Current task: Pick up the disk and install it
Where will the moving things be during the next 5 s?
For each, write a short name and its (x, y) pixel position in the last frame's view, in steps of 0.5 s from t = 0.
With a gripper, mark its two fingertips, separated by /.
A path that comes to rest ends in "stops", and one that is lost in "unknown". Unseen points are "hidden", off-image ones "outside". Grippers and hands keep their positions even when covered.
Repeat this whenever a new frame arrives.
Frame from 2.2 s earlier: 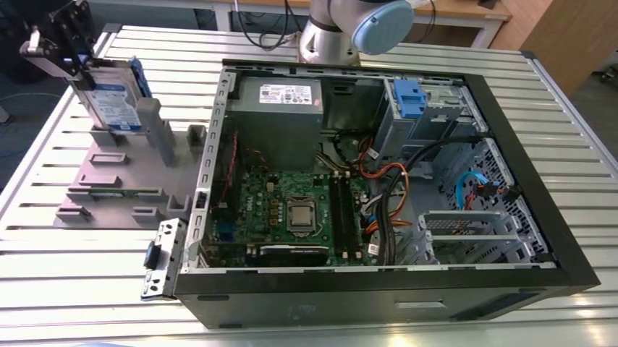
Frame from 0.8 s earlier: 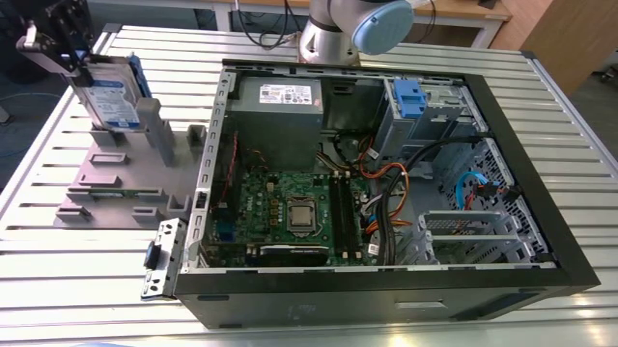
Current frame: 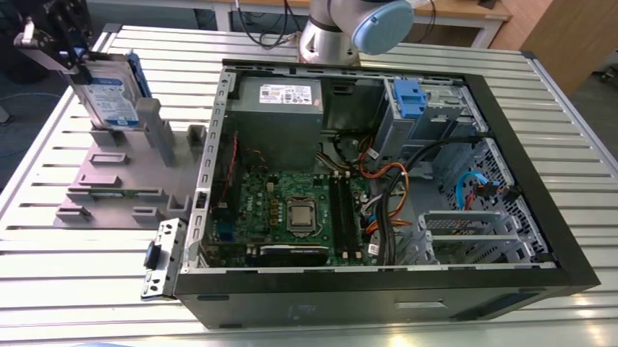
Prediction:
black robot gripper: (82, 82)/(86, 74) (81, 81)/(85, 73) (80, 79)/(84, 72) (80, 78)/(84, 70) (79, 77)/(83, 69) (78, 76)/(82, 68) (78, 74)/(82, 67) stops

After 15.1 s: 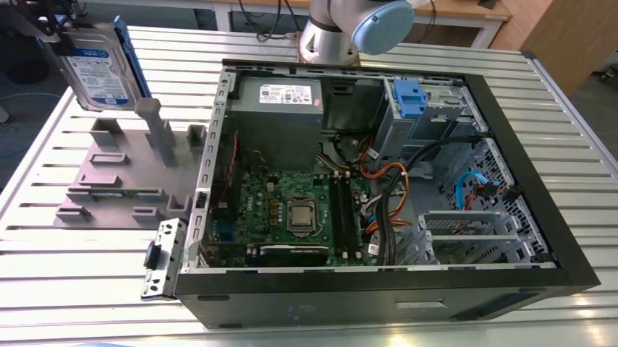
black robot gripper: (64, 54)/(68, 46) (63, 53)/(67, 45) (62, 51)/(66, 43) (61, 49)/(65, 41) (60, 48)/(64, 40) (59, 47)/(63, 39) stops

